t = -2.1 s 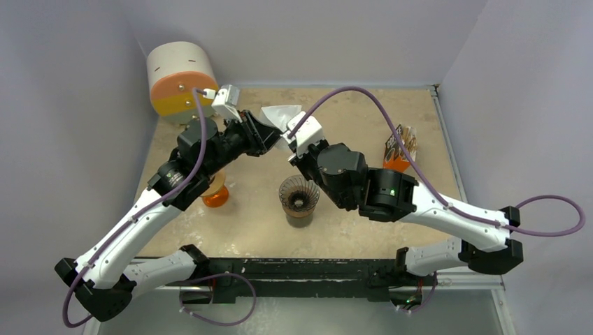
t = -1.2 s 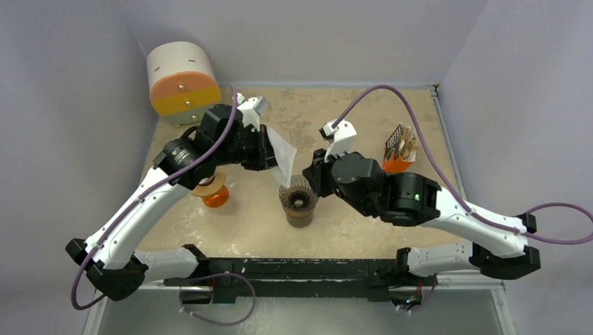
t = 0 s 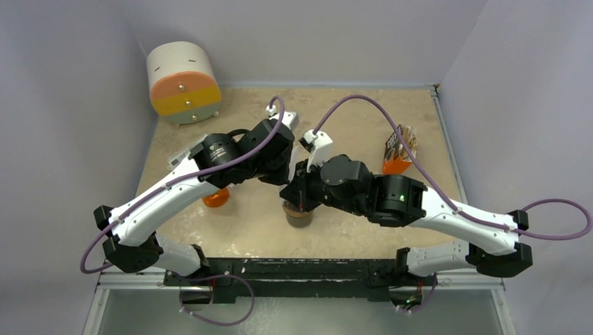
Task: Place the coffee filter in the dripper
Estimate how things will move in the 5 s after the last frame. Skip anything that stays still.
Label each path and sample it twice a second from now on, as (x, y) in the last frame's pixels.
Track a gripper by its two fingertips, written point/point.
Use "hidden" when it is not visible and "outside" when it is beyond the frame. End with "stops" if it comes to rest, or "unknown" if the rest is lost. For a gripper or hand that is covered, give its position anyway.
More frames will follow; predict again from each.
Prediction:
white paper coffee filter: (294, 175) (295, 186) (298, 195) (302, 203) (296, 198) (298, 200) (298, 198) (298, 196) stops
robot's left gripper: (288, 176)/(290, 177) (293, 184)/(294, 185) (296, 192)/(297, 192) (295, 202)/(296, 202) (284, 193)/(285, 193) (296, 190)/(297, 190) (288, 196)/(289, 196) (291, 192)/(292, 192) (290, 193)/(291, 193) (281, 190)/(284, 190) (271, 189)/(276, 189)
robot's right gripper: (281, 191)/(281, 191) (287, 193)/(287, 193) (299, 184)/(299, 184) (295, 181)/(295, 181) (298, 190)/(298, 190) (297, 192)/(297, 192) (299, 188)/(299, 188) (296, 191)/(296, 191) (295, 193)/(295, 193) (298, 194)/(301, 193) (289, 193)/(309, 191)

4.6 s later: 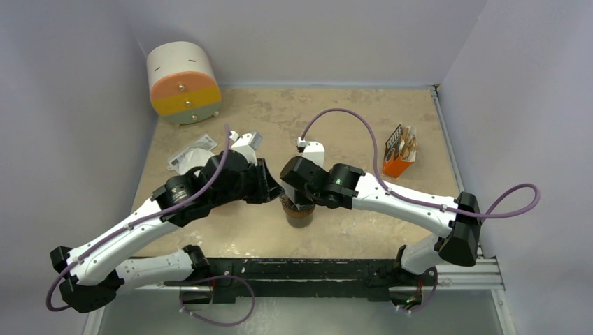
robot's left gripper: (279, 190)/(283, 190) (270, 189)/(276, 189) (268, 190)/(274, 190) (267, 190)/(272, 190) (266, 190)/(271, 191) (265, 191)/(271, 191) (265, 191)/(270, 191) (265, 192)/(270, 193) (267, 193)/(271, 193) (262, 191)/(274, 193) (240, 185)/(265, 189)
robot's right gripper: (298, 194)/(302, 193) (288, 193)/(309, 191) (297, 191)/(298, 191) (297, 193)/(297, 193) (298, 200)/(300, 199) (292, 198)/(304, 197) (295, 196)/(295, 196) (294, 192)/(294, 192) (301, 186)/(301, 186) (323, 177)/(338, 175) (347, 194)/(377, 191)

